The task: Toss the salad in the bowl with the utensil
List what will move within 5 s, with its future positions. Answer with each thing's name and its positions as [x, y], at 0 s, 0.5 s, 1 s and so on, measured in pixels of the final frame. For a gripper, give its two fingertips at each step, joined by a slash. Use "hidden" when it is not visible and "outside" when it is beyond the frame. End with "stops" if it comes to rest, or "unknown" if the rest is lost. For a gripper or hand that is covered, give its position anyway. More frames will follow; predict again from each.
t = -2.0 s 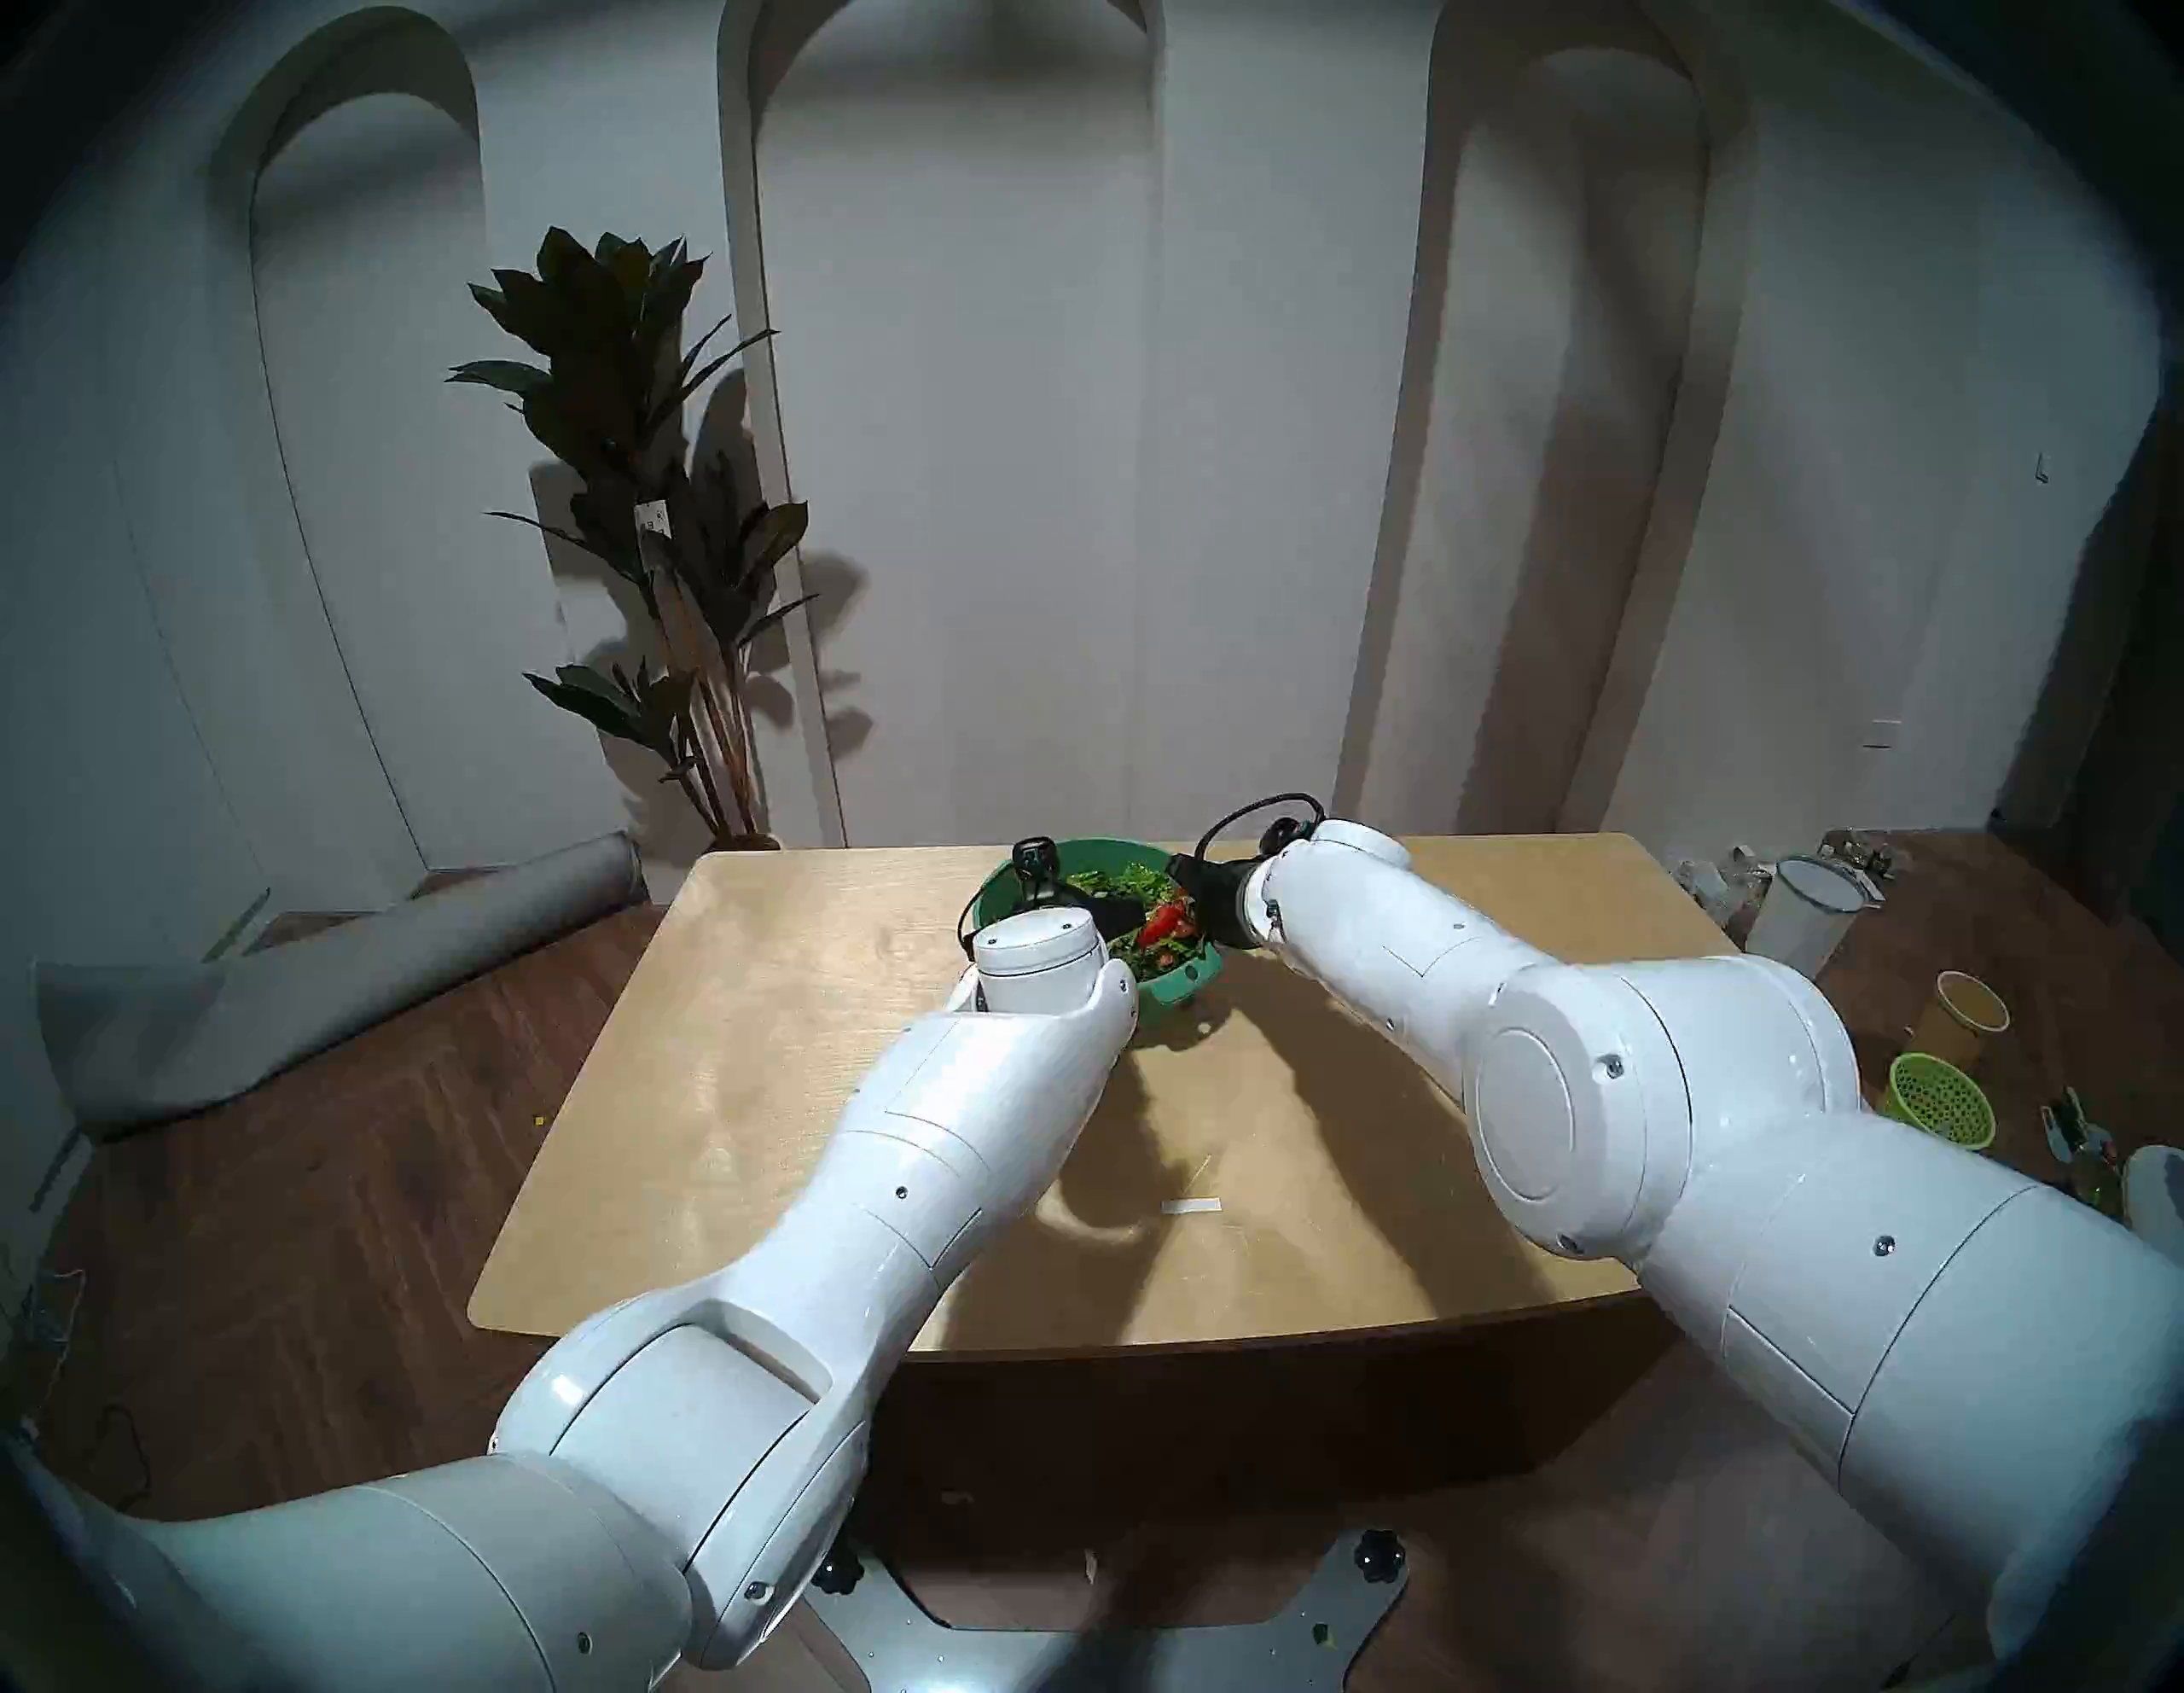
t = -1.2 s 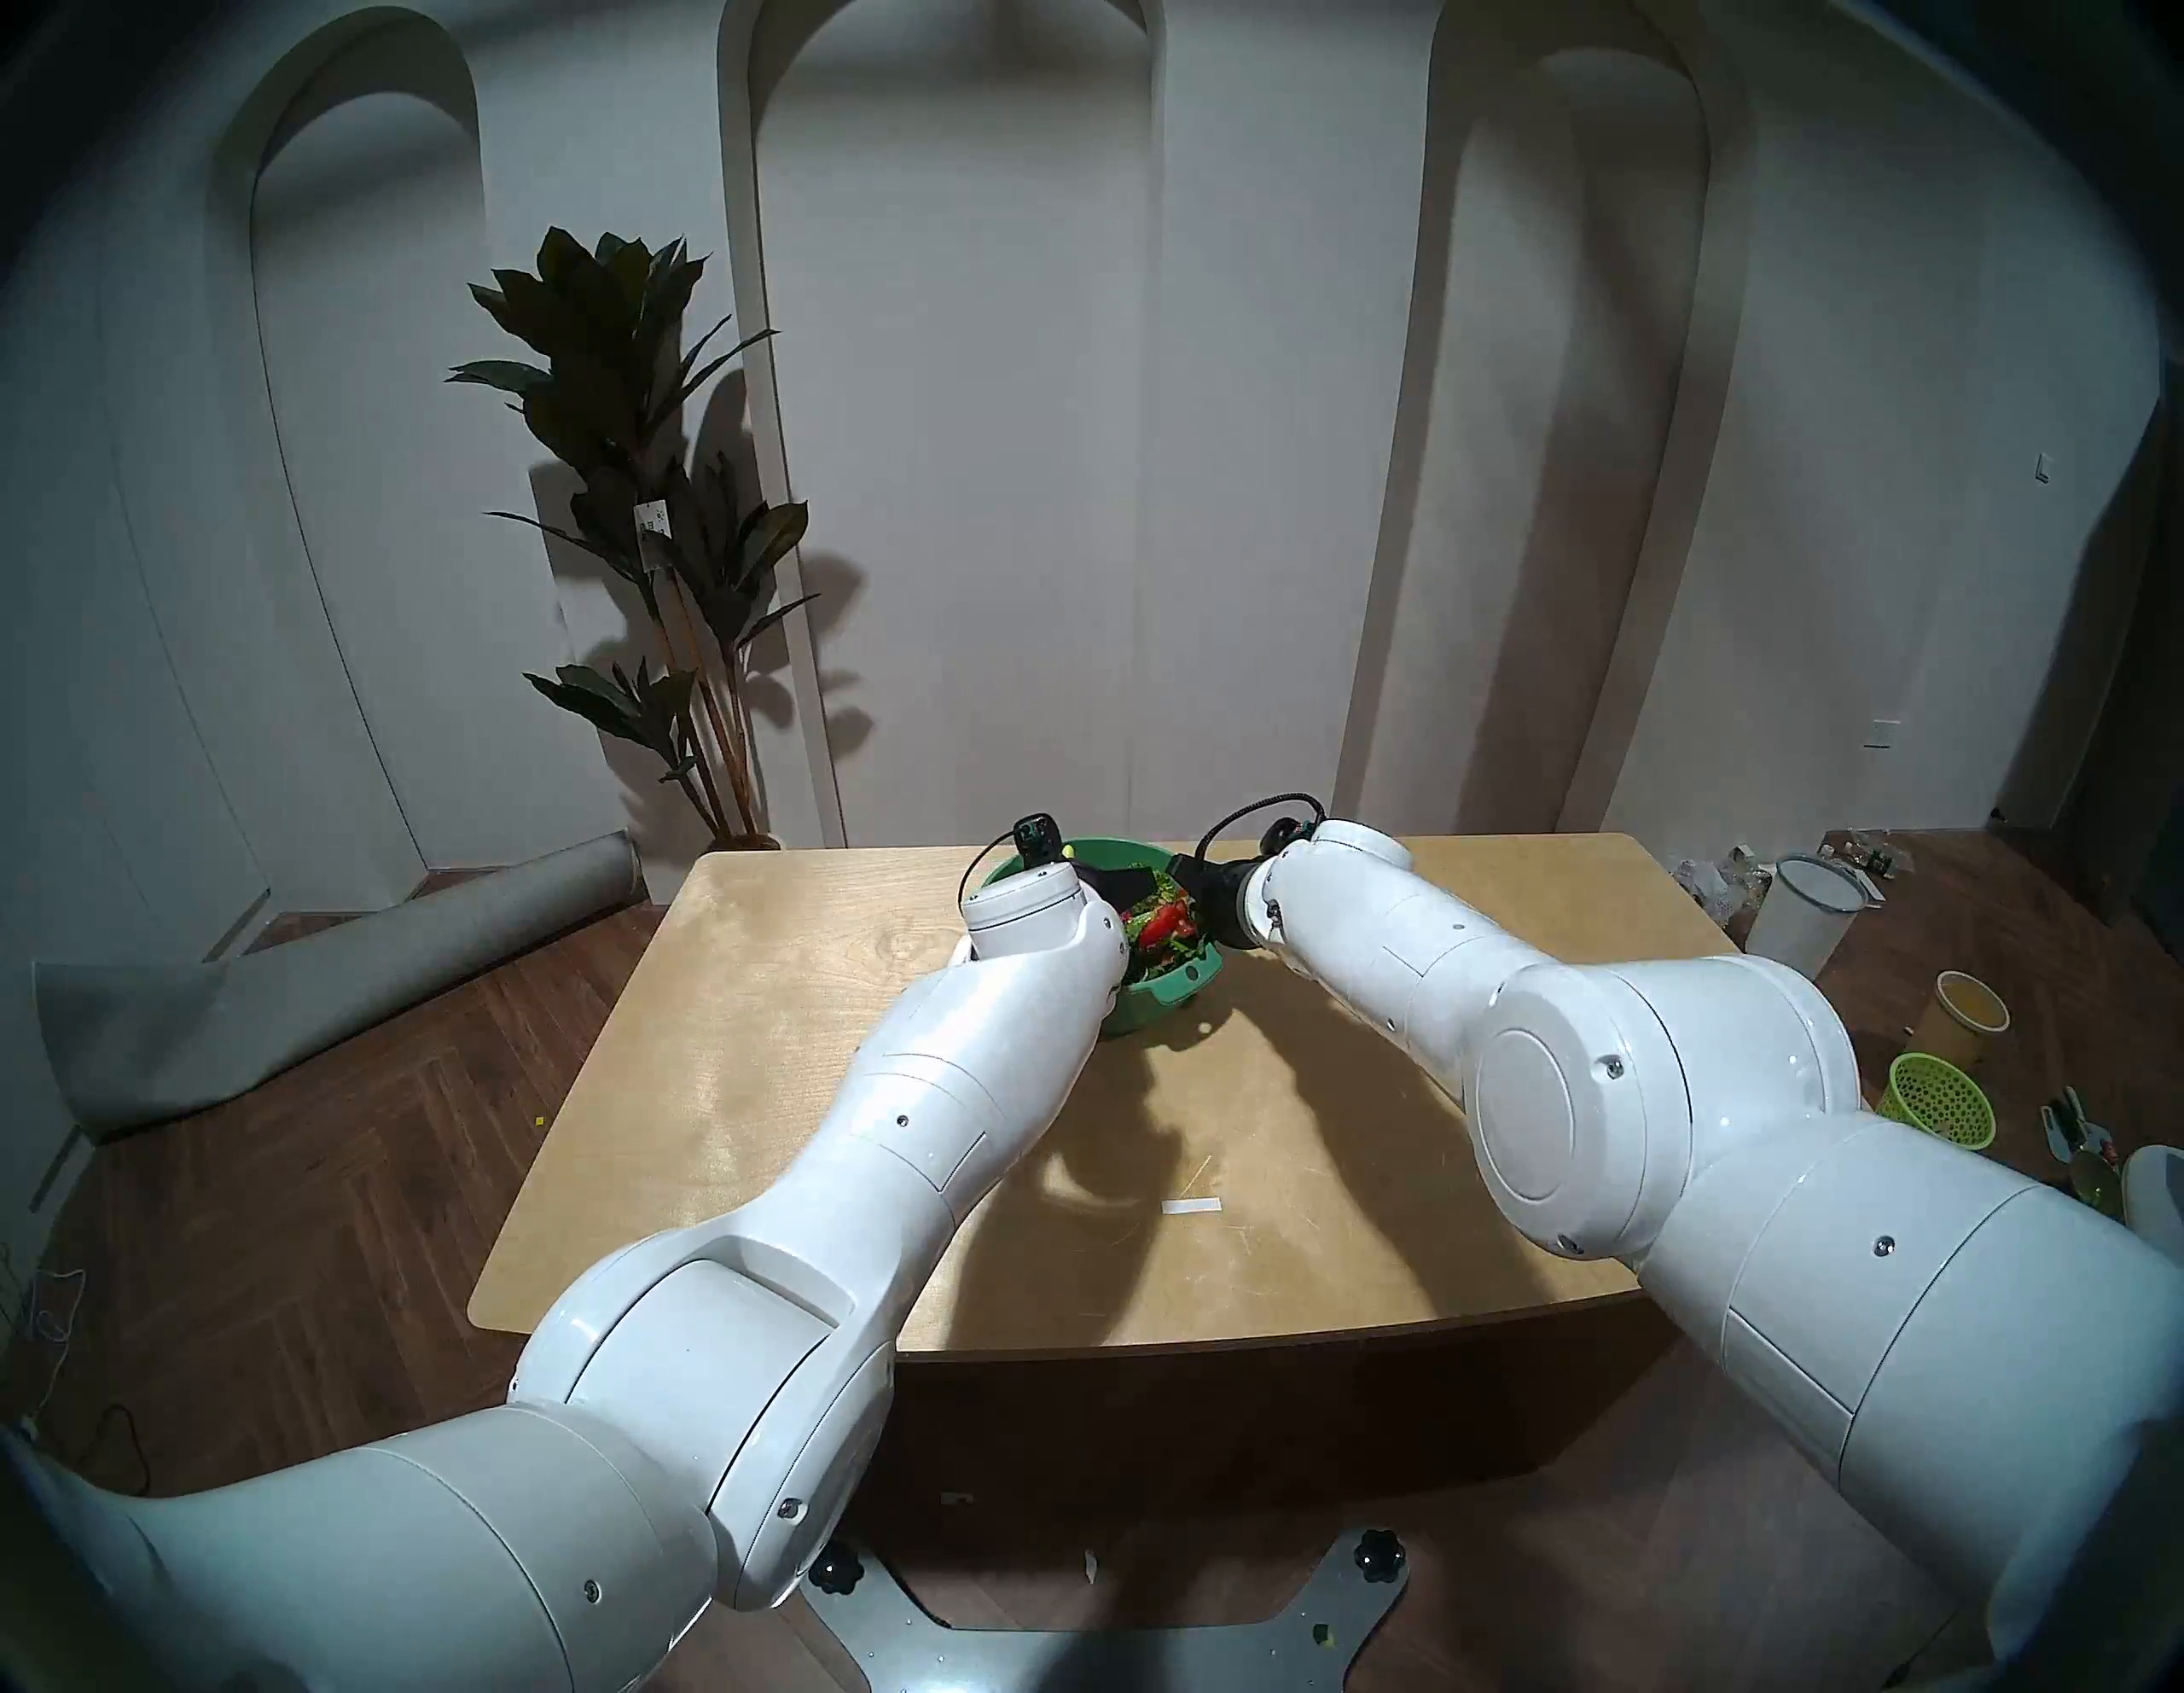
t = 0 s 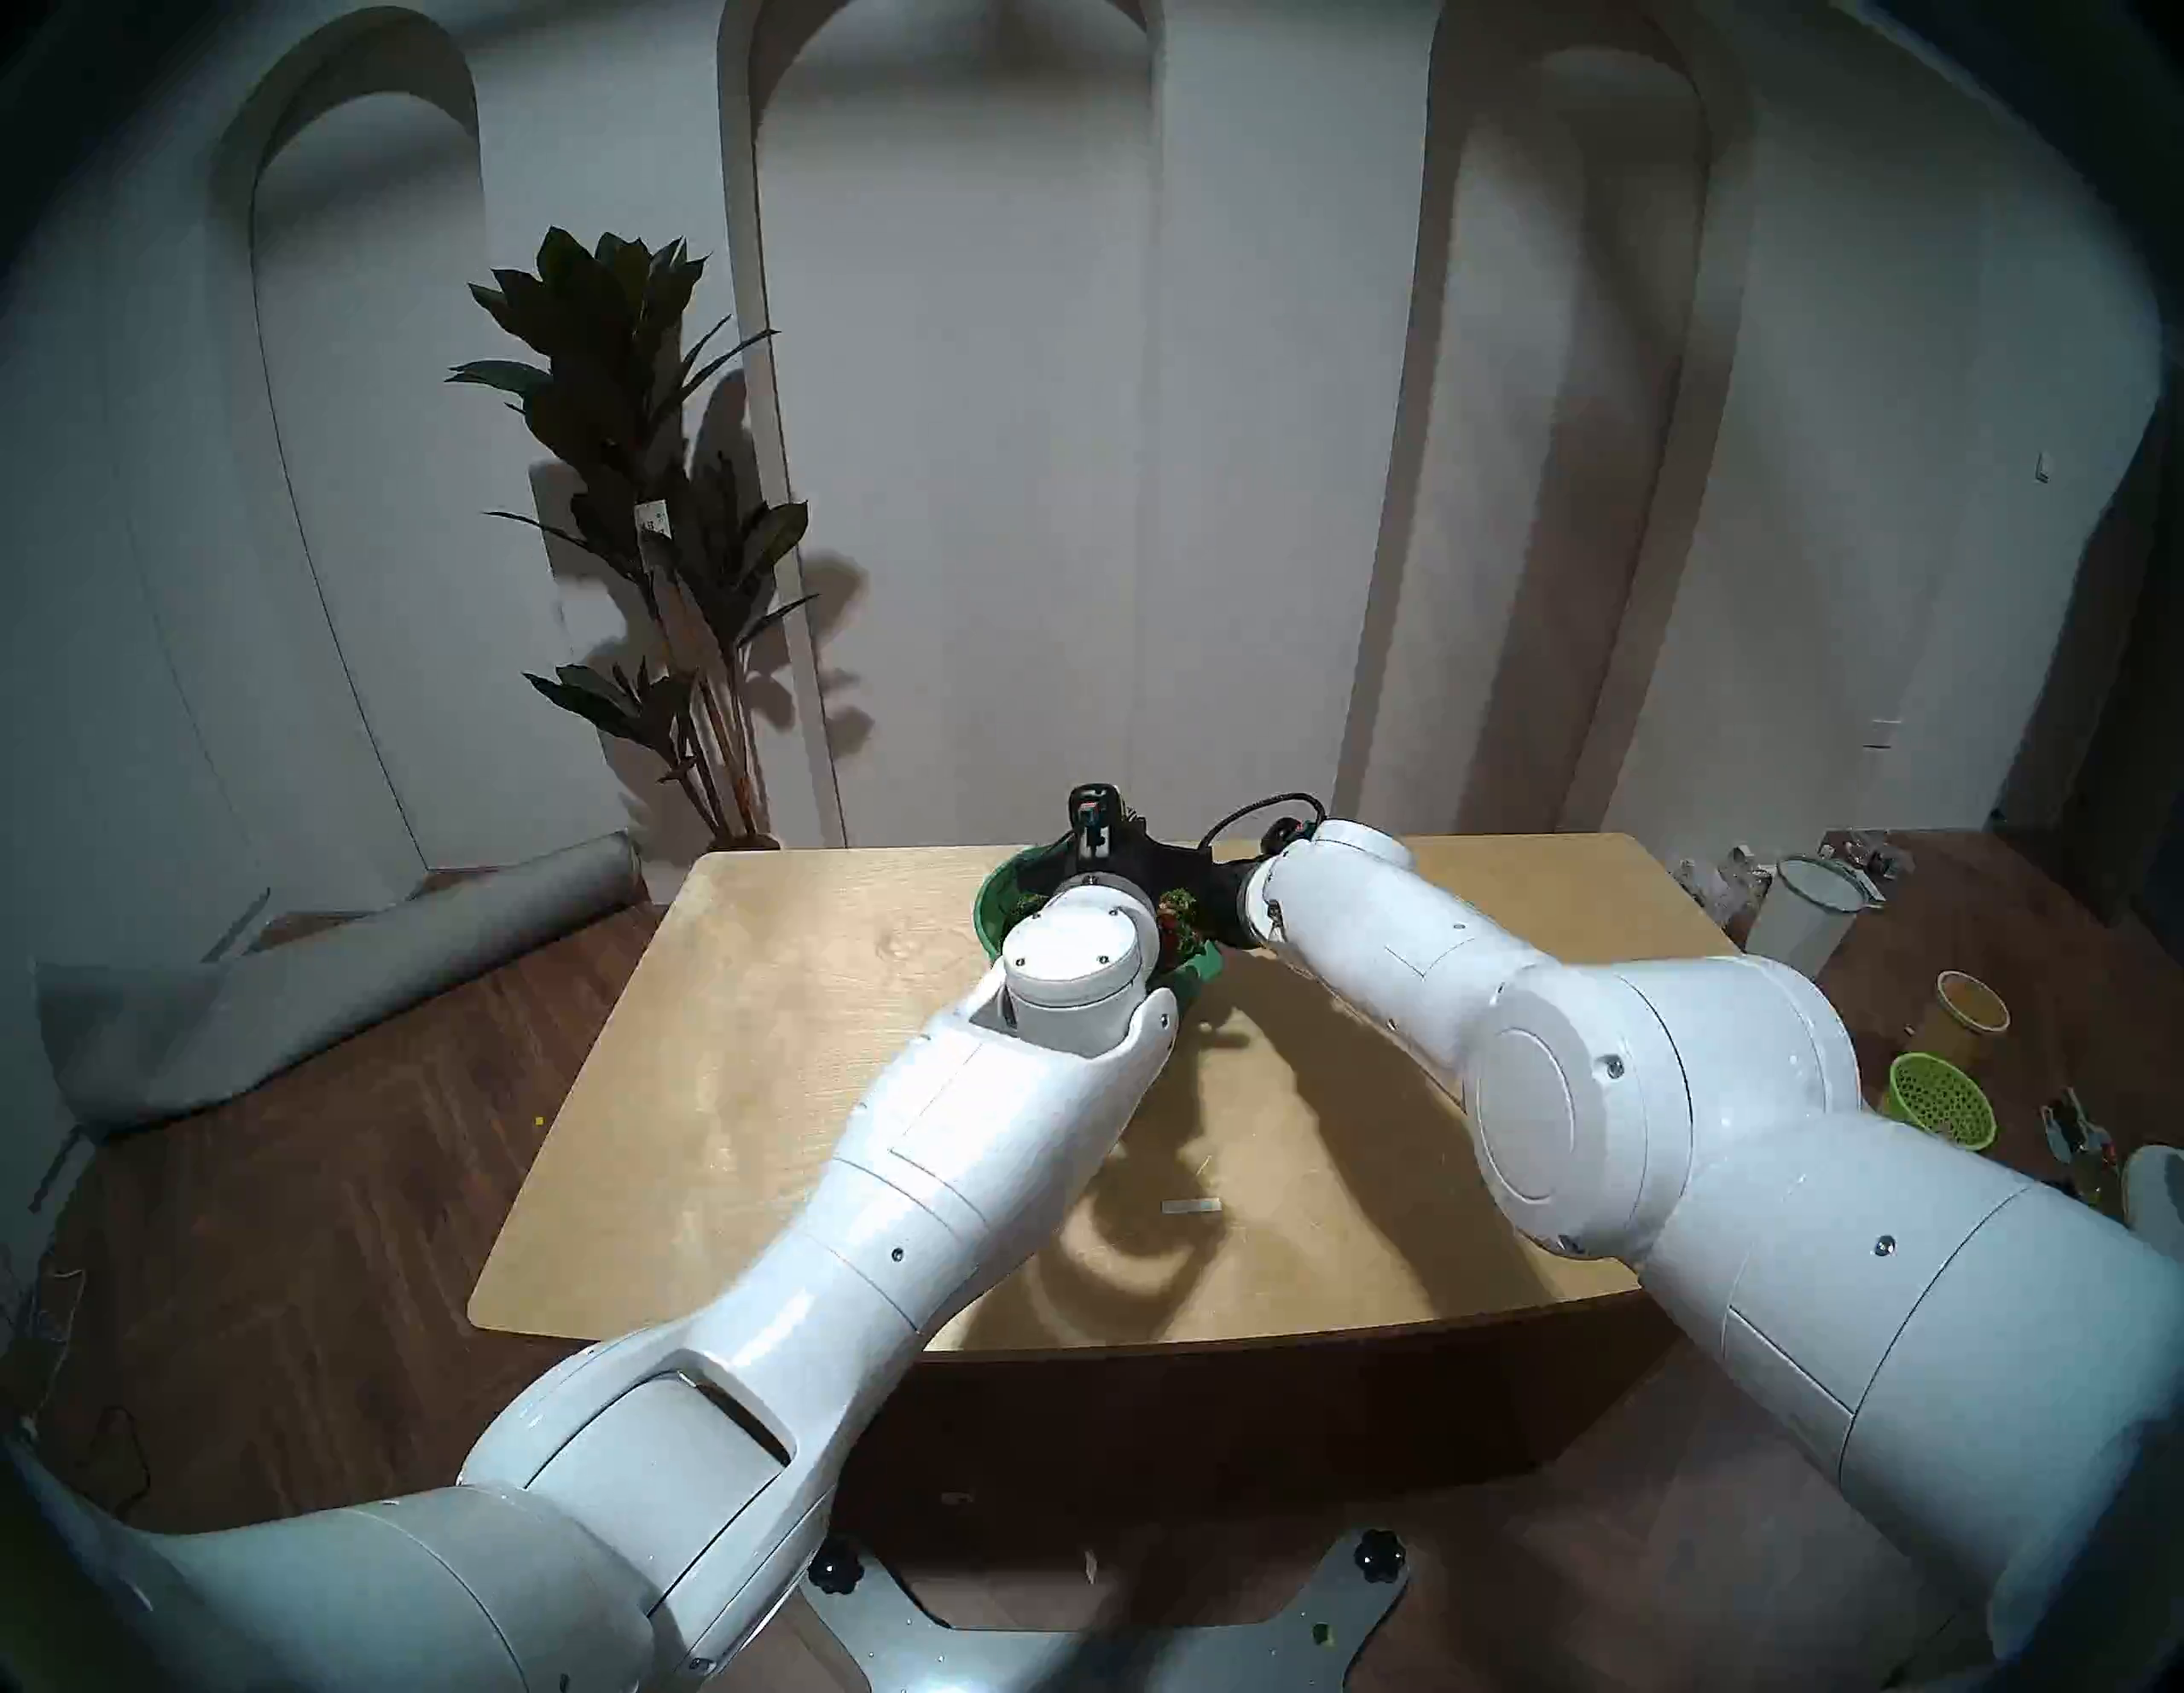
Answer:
yellow-handled salad utensil: [1116, 894] [1116, 891] [1124, 885] [1130, 899] [1135, 917] [1140, 935] [1140, 925] [1109, 915] [1089, 883] [1109, 883] [1129, 889]
robot's left gripper: [1115, 808]/[1119, 807] [1114, 818]/[1117, 818] [1131, 804]/[1134, 804] [1163, 833]/[1166, 834] [1149, 872]/[1152, 873] [1153, 875]/[1156, 875] [1146, 853]/[1149, 854] [1103, 839]/[1105, 840] [1075, 809]/[1077, 810] [1105, 817]/[1107, 818] [1144, 844]/[1147, 846]

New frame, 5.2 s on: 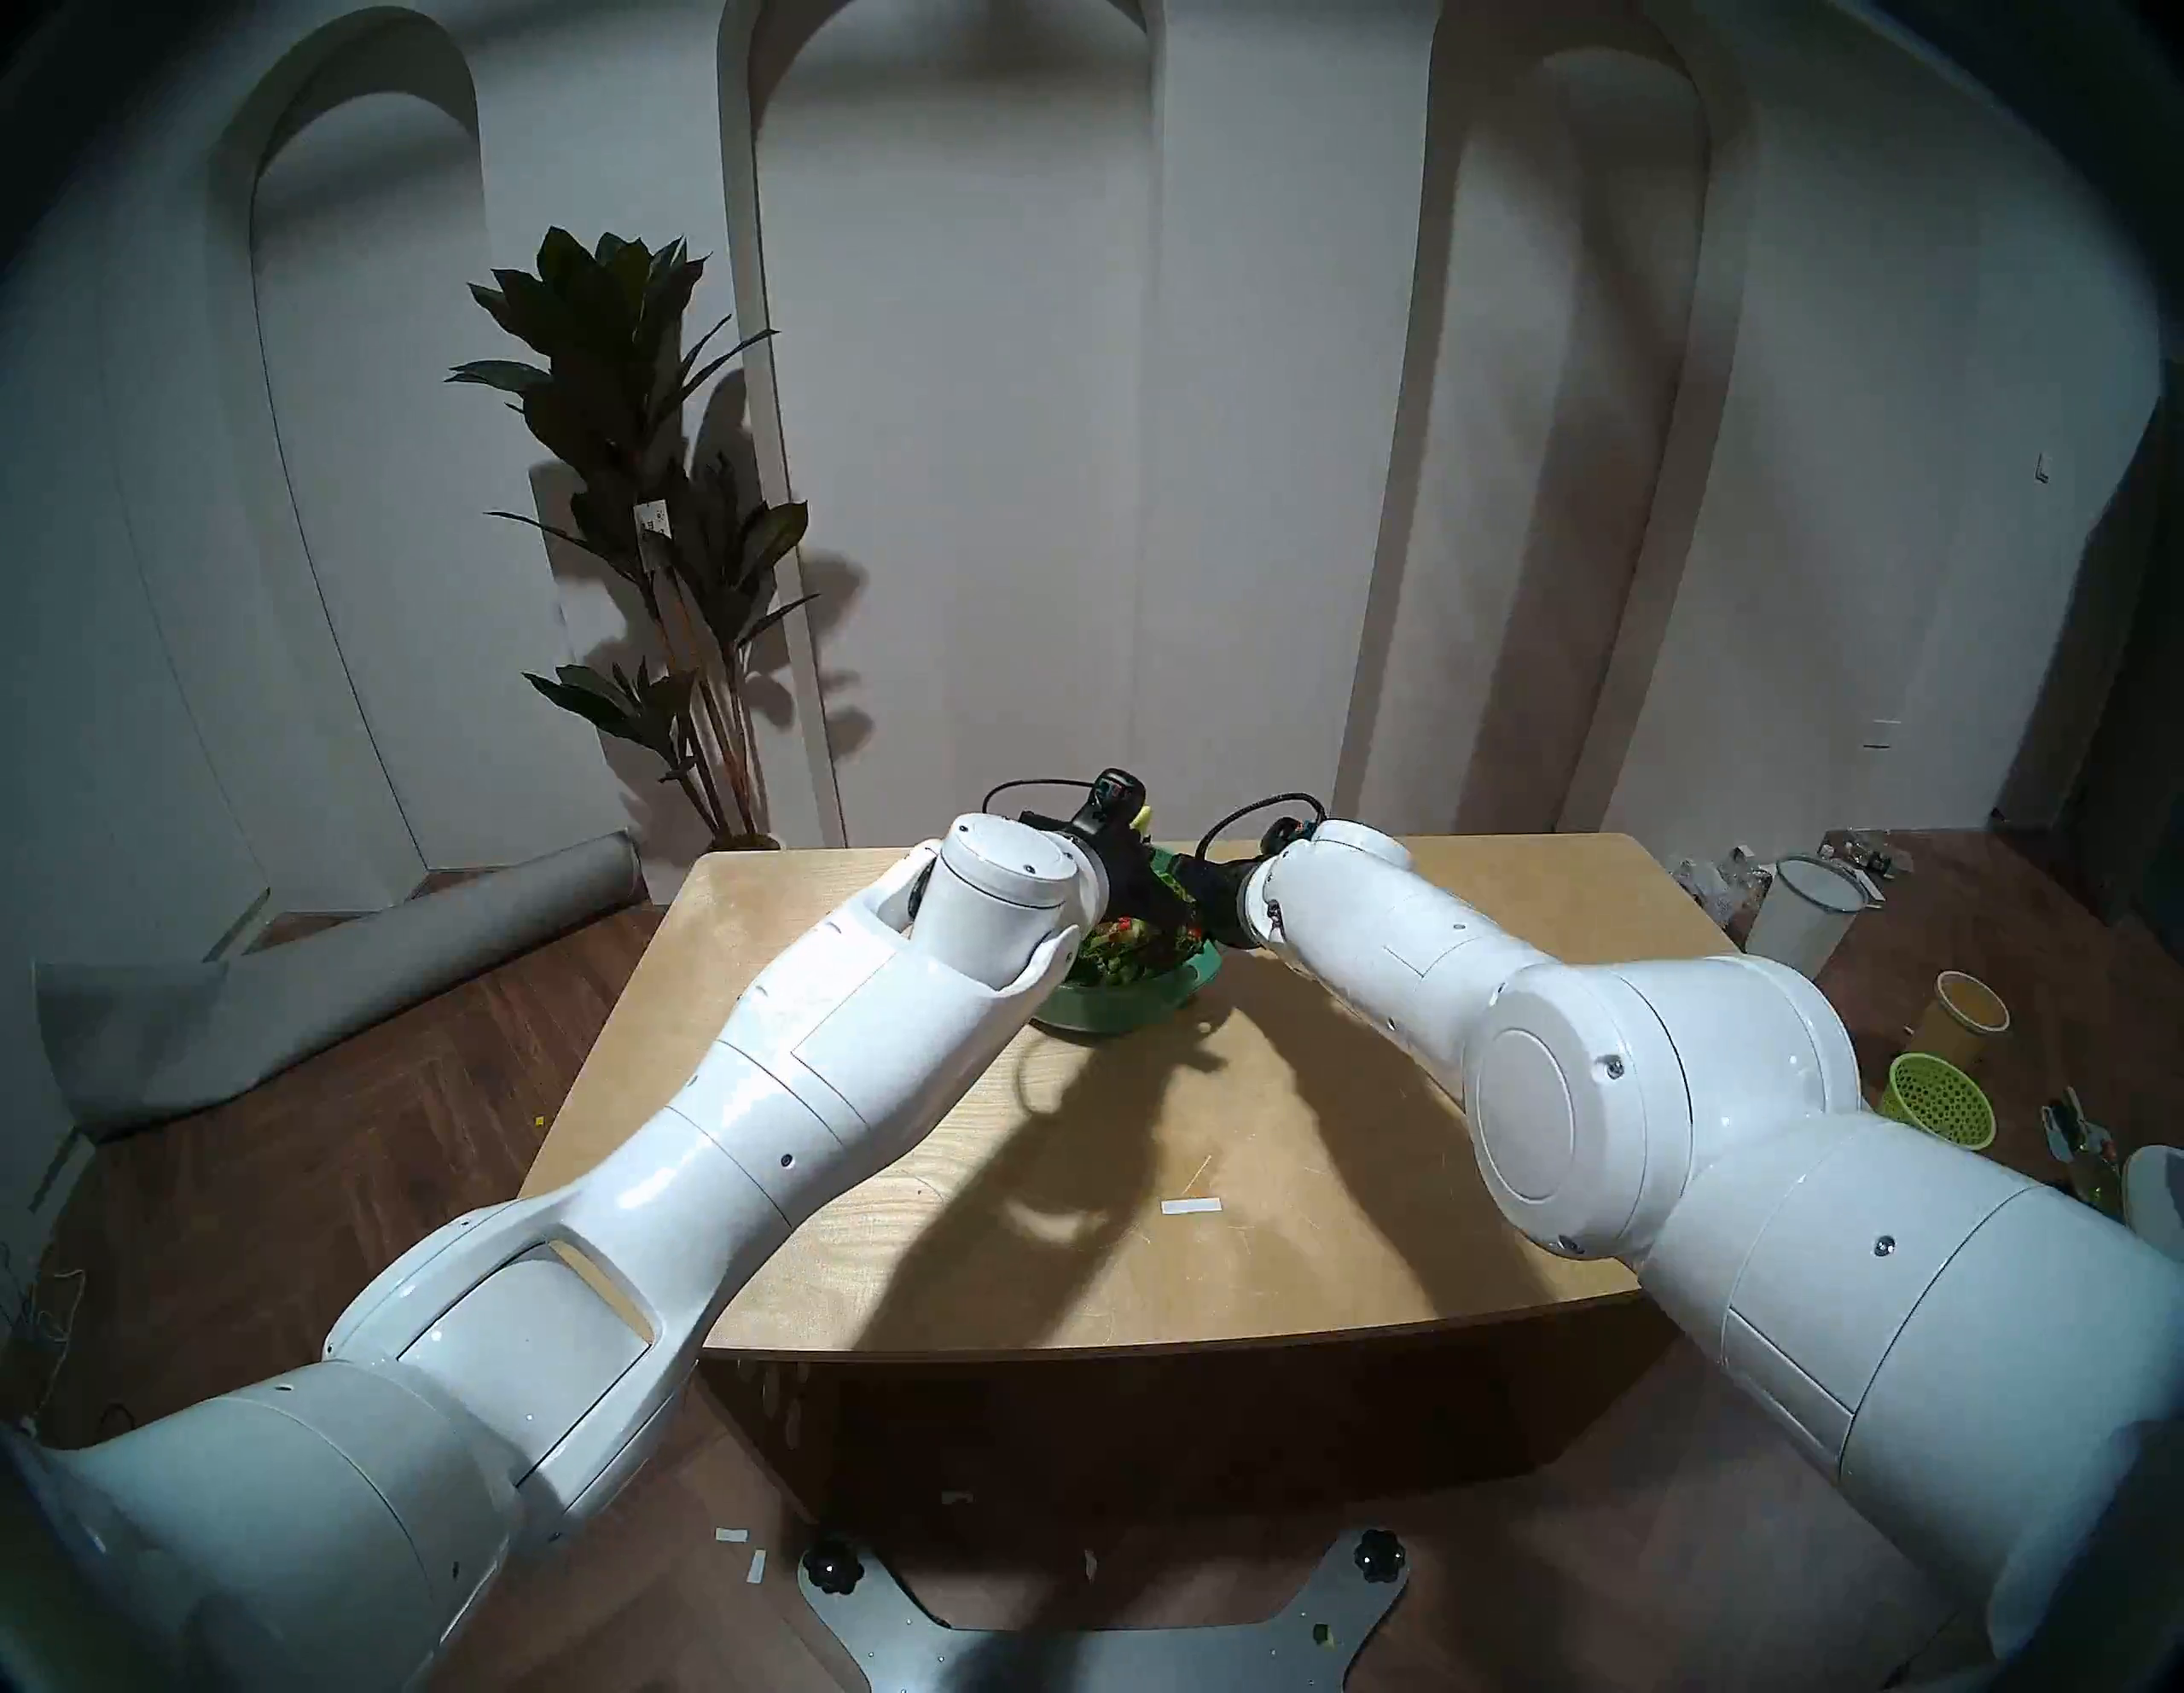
yellow-handled salad utensil: [1133, 887] [1114, 877] [1102, 879] [1100, 901] [1092, 915] [1071, 913] [1061, 903] [1077, 882] [1092, 862] [1099, 877] [1106, 891]
robot's left gripper: [1138, 846]/[1140, 847] [1117, 823]/[1119, 824] [1114, 861]/[1116, 862] [1113, 883]/[1115, 884] [1108, 881]/[1110, 881] [1056, 864]/[1059, 865] [1020, 853]/[1022, 854] [1066, 815]/[1068, 815] [1112, 805]/[1115, 805] [1122, 842]/[1125, 842] [1124, 856]/[1126, 857]

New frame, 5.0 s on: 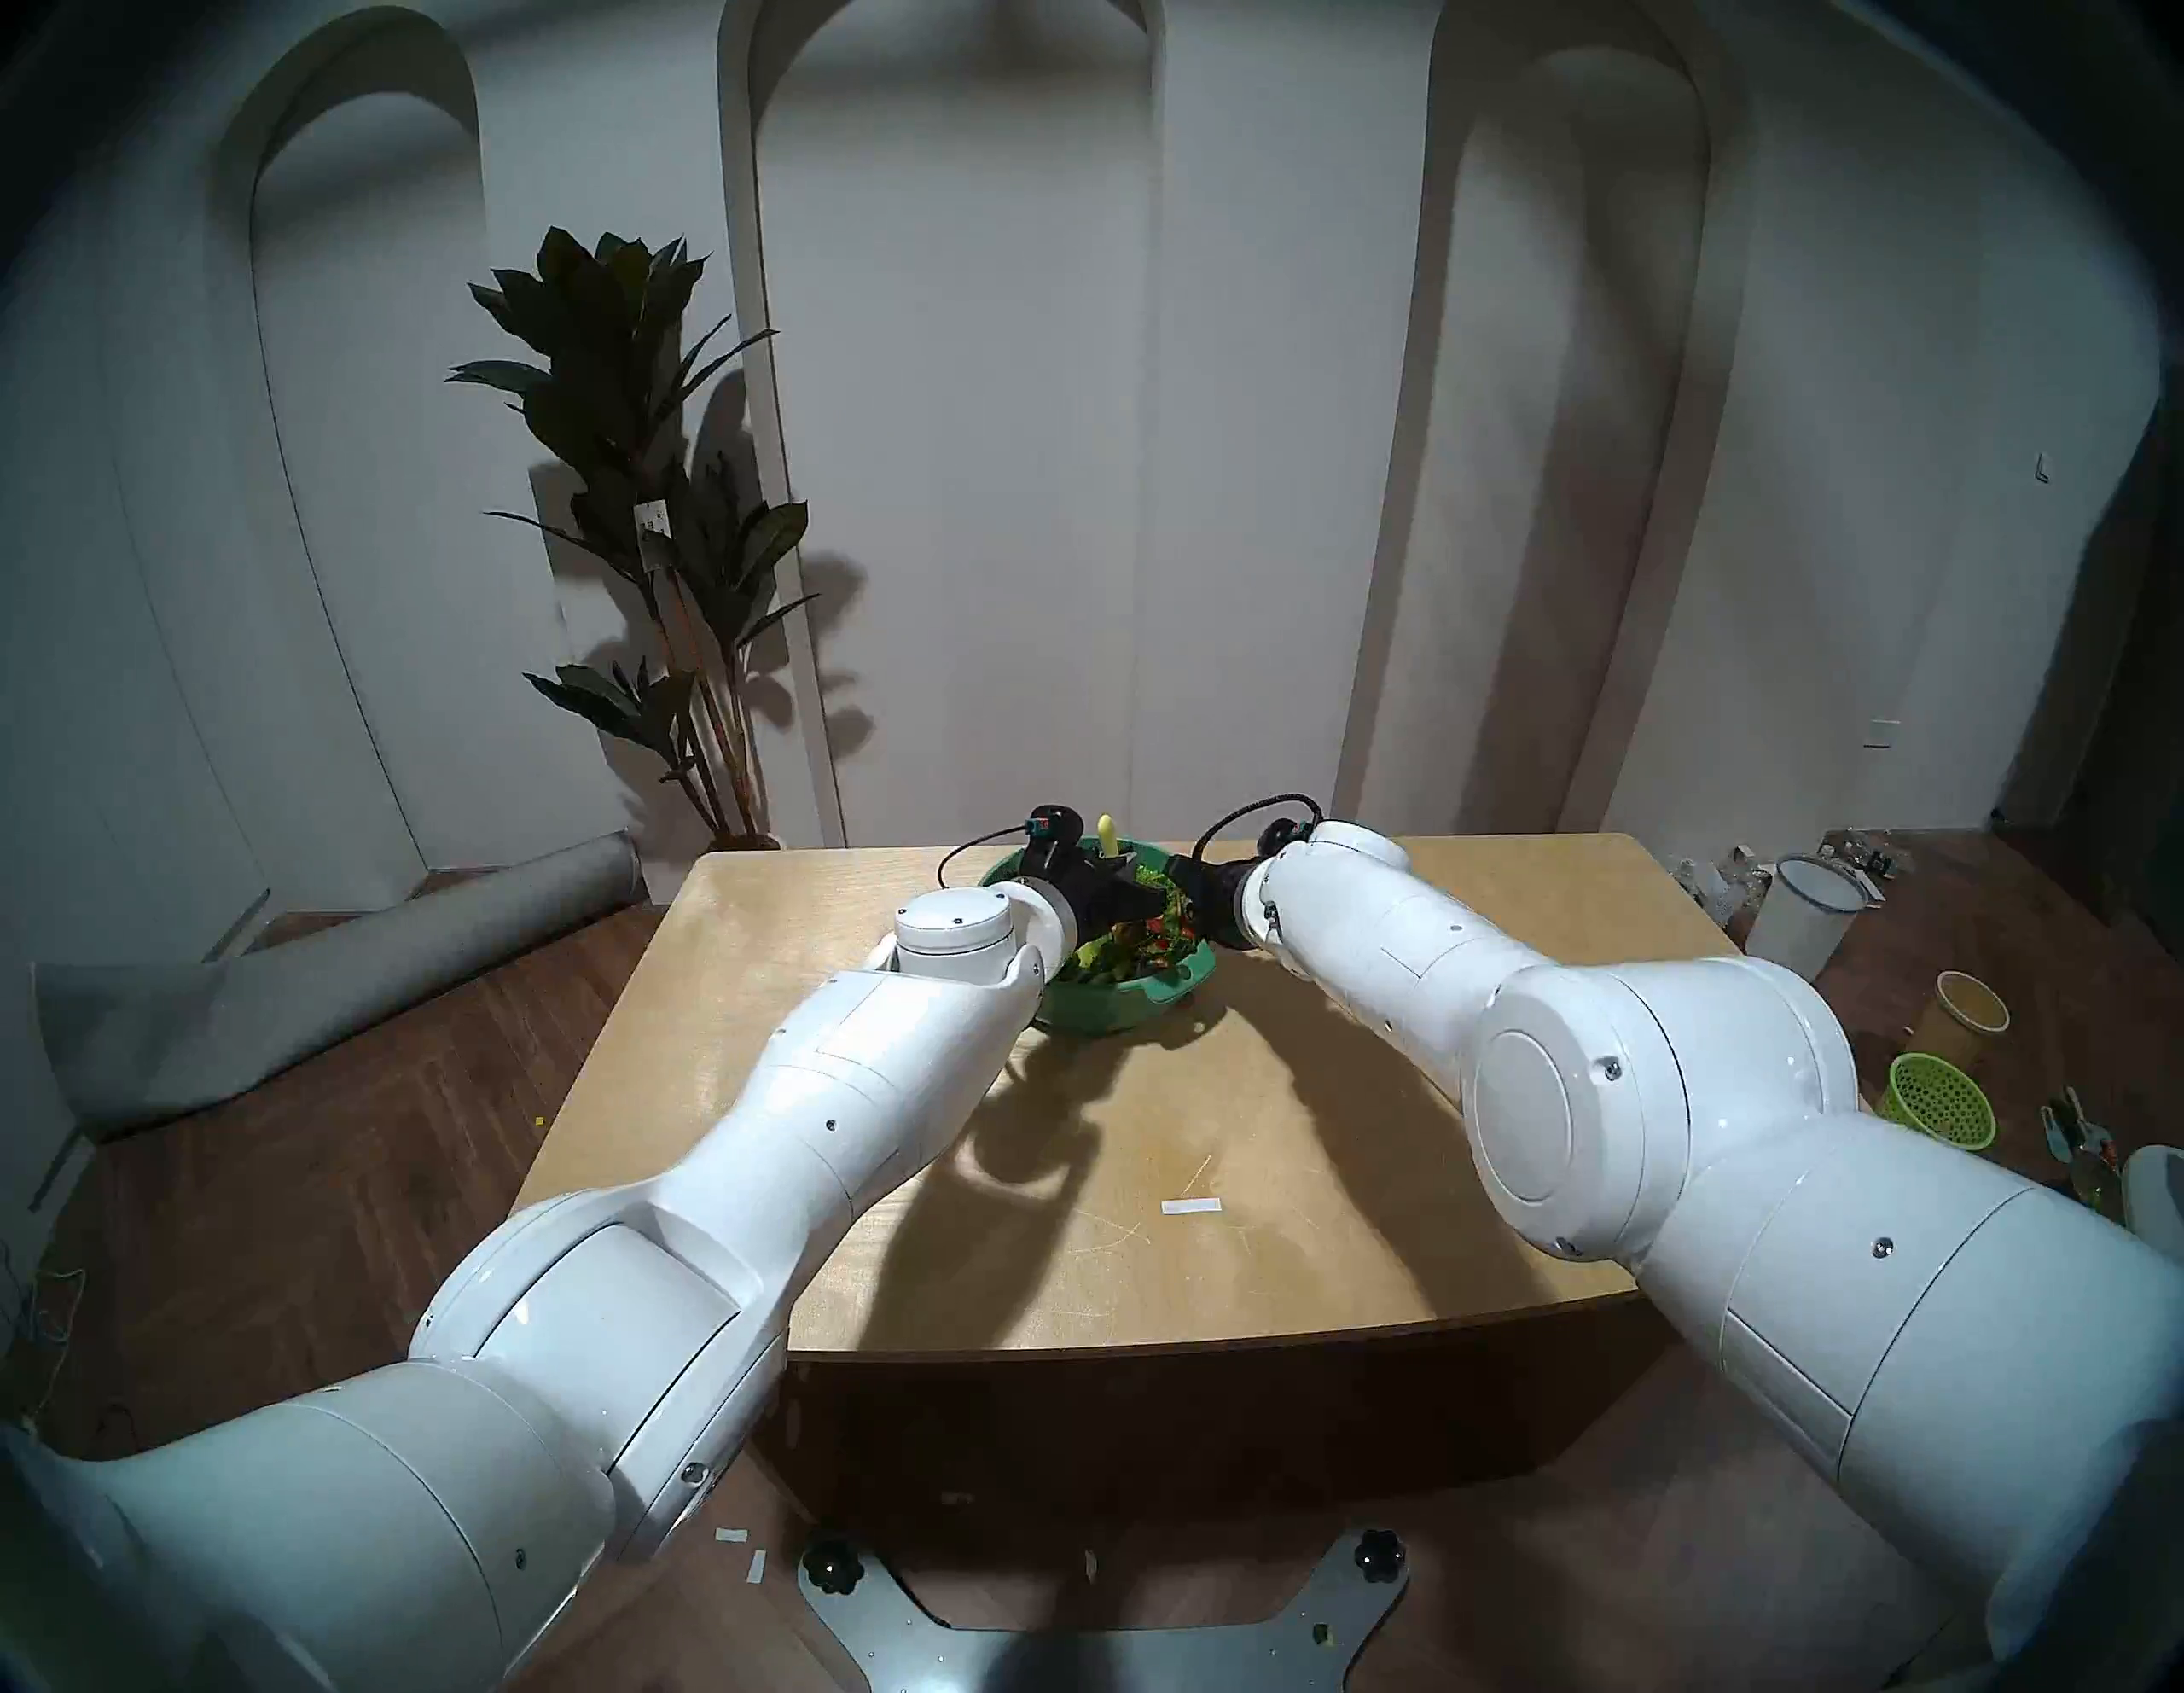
yellow-handled salad utensil: [1106, 891] [1116, 911] [1089, 906] [1072, 894] [1105, 853] [1133, 840] [1126, 858] [1110, 875] [1108, 891] [1101, 884] [1089, 861]
robot's left gripper: [1124, 856]/[1126, 857] [1130, 877]/[1133, 877] [1101, 872]/[1103, 873] [1057, 856]/[1059, 857] [1119, 797]/[1121, 798] [1184, 769]/[1186, 769] [1147, 820]/[1149, 820] [1129, 827]/[1132, 828] [1122, 845]/[1124, 845] [1095, 861]/[1097, 861] [1058, 831]/[1060, 831]

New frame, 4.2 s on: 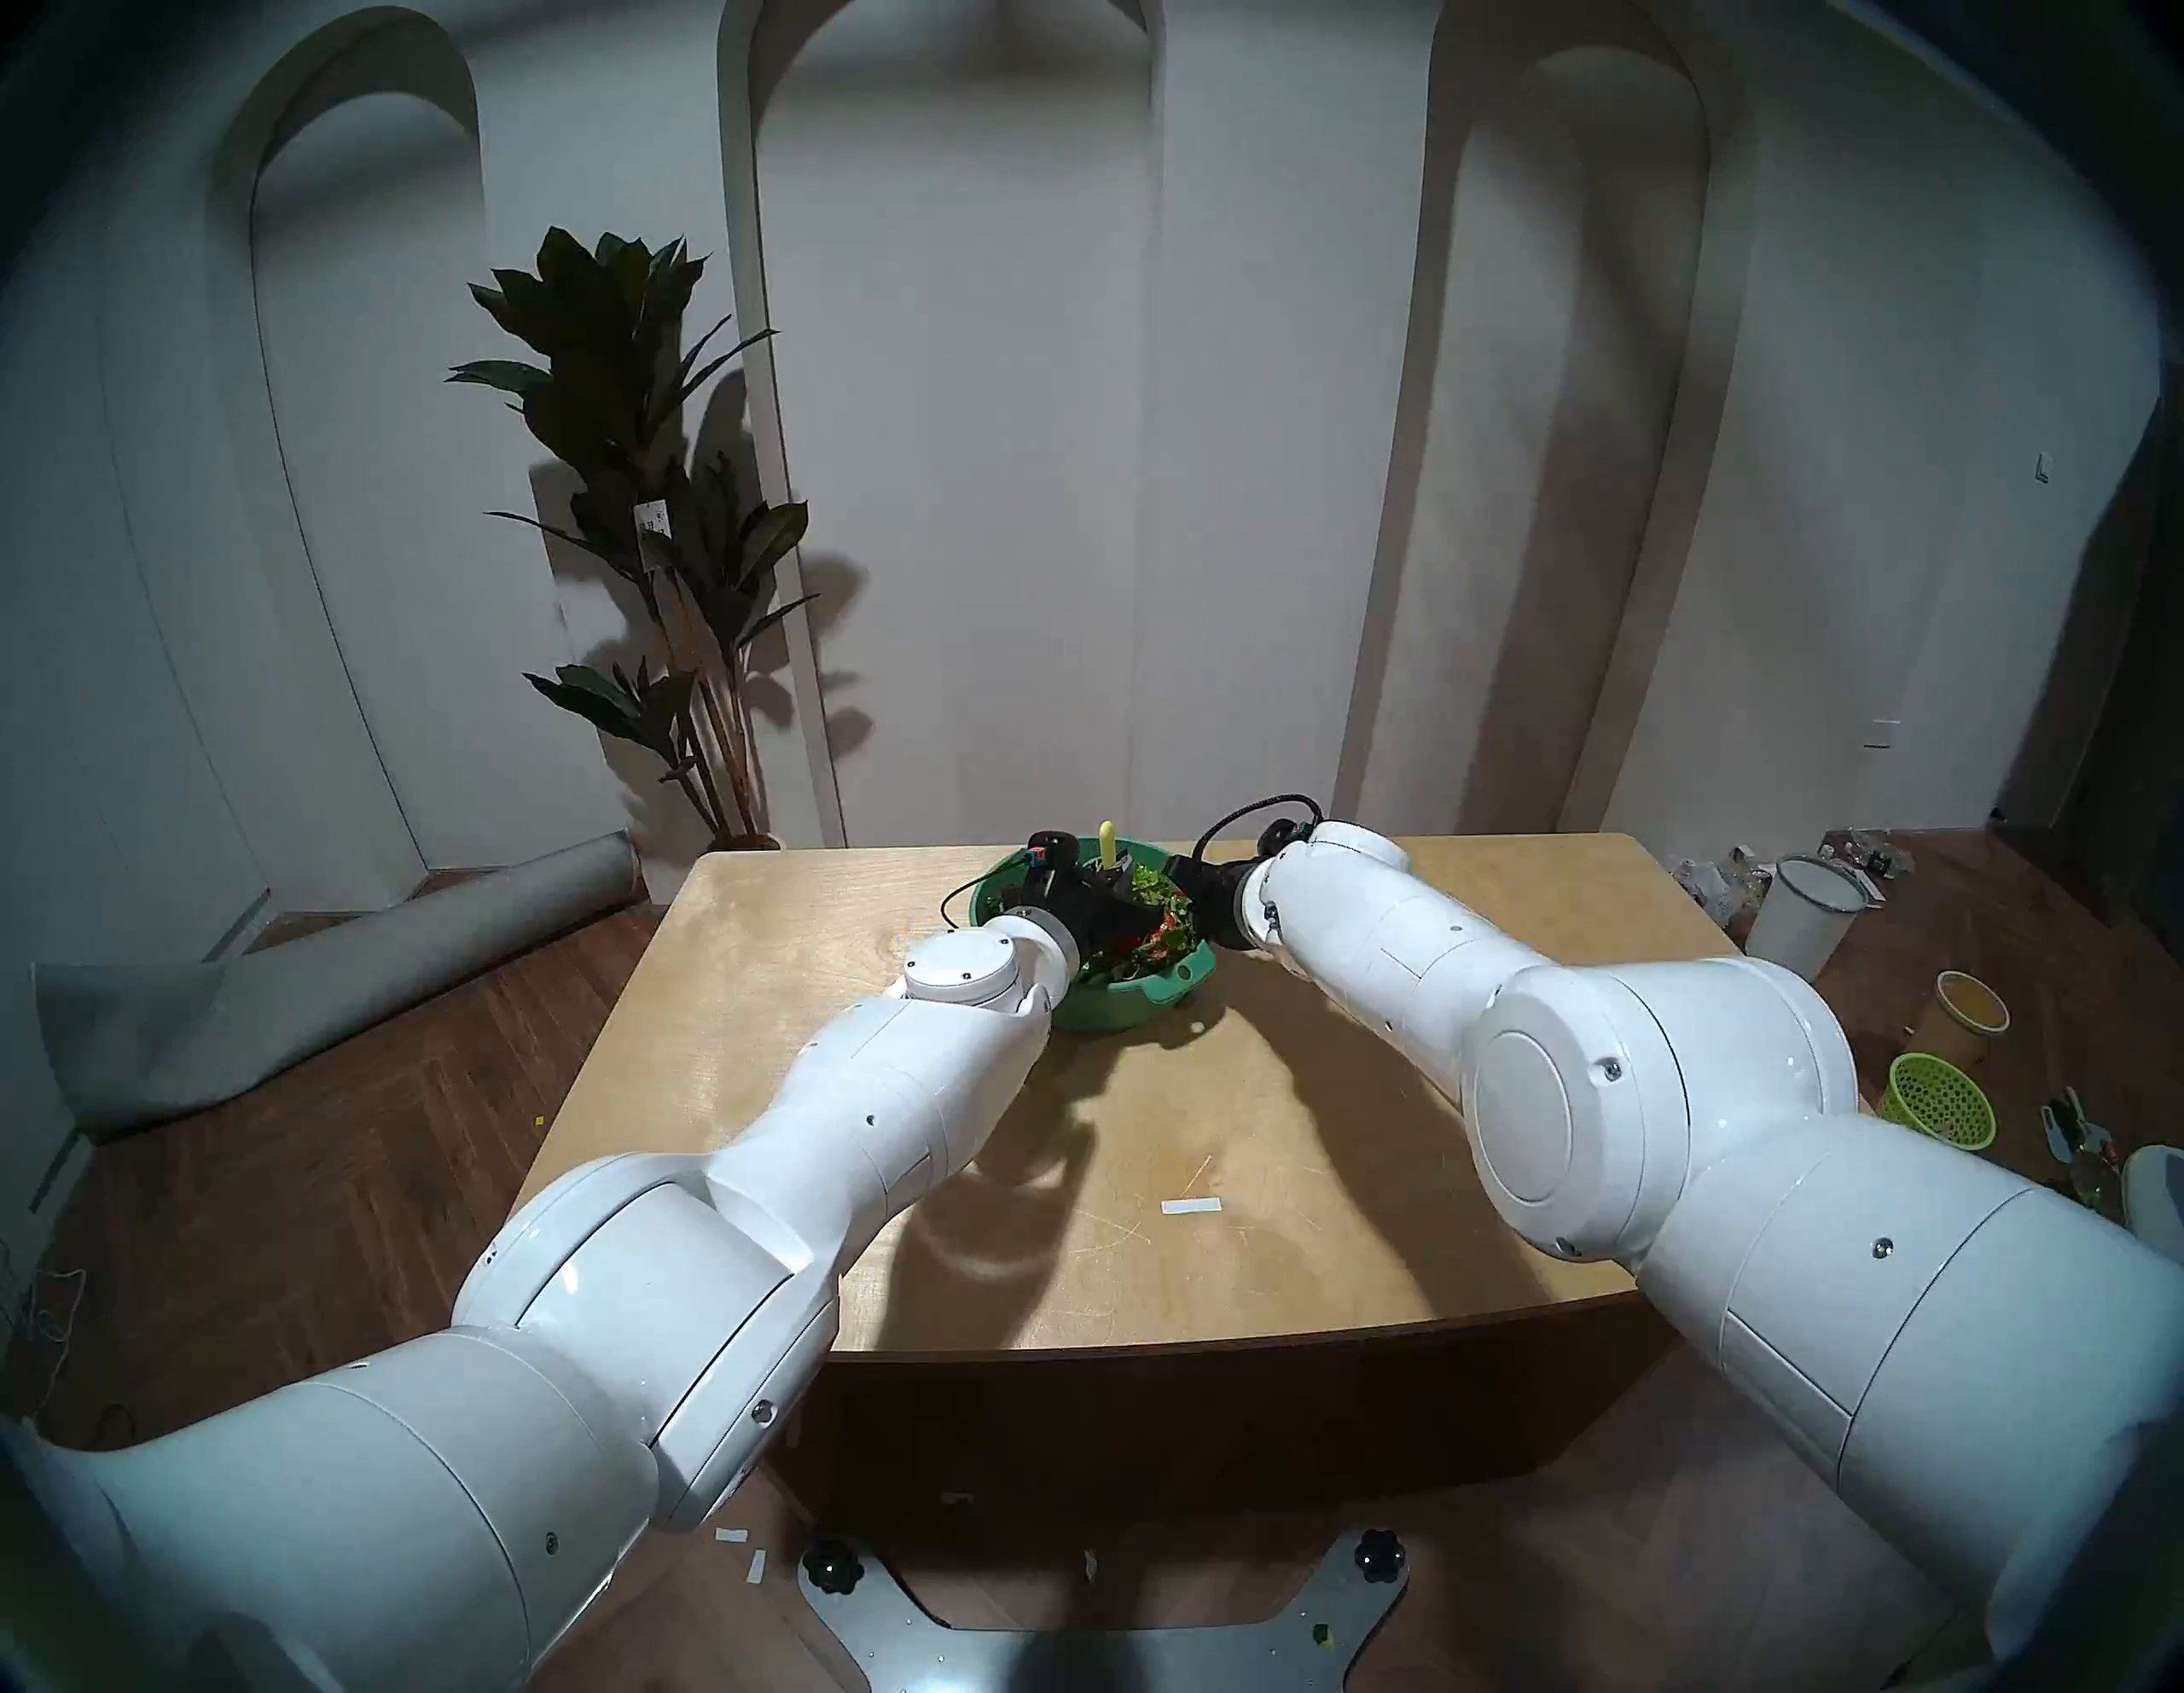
yellow-handled salad utensil: [1109, 898] [1096, 875] [1084, 852] [1106, 835] [1132, 863] [1115, 887] [1070, 883] [1060, 877] [1050, 871] [1051, 876] [1044, 889]
robot's left gripper: [1119, 858]/[1121, 858] [1075, 853]/[1077, 853] [1065, 810]/[1068, 810] [1127, 764]/[1129, 764] [1150, 818]/[1153, 818] [1118, 840]/[1121, 840] [1071, 825]/[1074, 825] [1089, 797]/[1091, 797] [1055, 790]/[1057, 790] [1060, 812]/[1063, 813] [1047, 837]/[1050, 837]

